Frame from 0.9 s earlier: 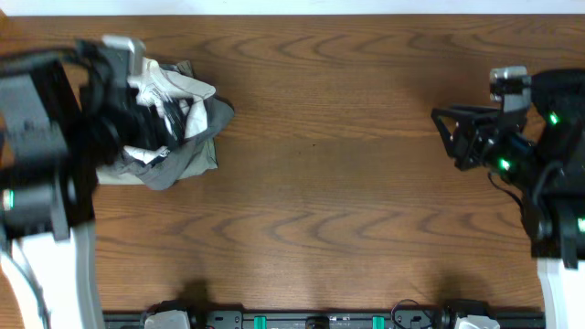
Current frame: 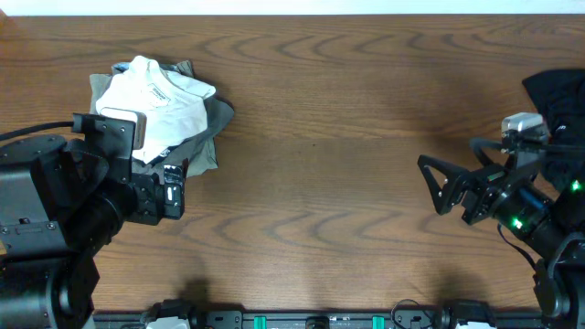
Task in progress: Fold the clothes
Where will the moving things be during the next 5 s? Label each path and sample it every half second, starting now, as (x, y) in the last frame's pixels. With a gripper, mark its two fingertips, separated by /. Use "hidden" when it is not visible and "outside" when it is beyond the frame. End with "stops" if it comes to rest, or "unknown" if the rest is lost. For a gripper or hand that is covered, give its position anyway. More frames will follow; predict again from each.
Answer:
robot's left gripper: (123, 148)/(187, 161) (123, 148)/(187, 161) (123, 148)/(187, 161) (123, 148)/(187, 161) (123, 148)/(187, 161) (123, 148)/(187, 161) (123, 148)/(187, 161) (122, 146)/(187, 159) (120, 120)/(188, 136) (134, 158)/(199, 171) (151, 171)/(209, 182)
robot's right gripper: (421, 156)/(467, 143) (451, 136)/(520, 114) (434, 207)/(498, 182) (414, 199)/(469, 178) (404, 189)/(456, 170) (400, 195)/(449, 175) stops

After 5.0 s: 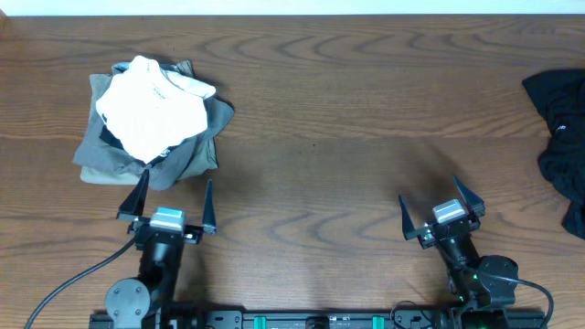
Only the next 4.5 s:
robot's left gripper: (151, 171)/(209, 182) (168, 176)/(219, 187) (169, 181)/(219, 191) stops

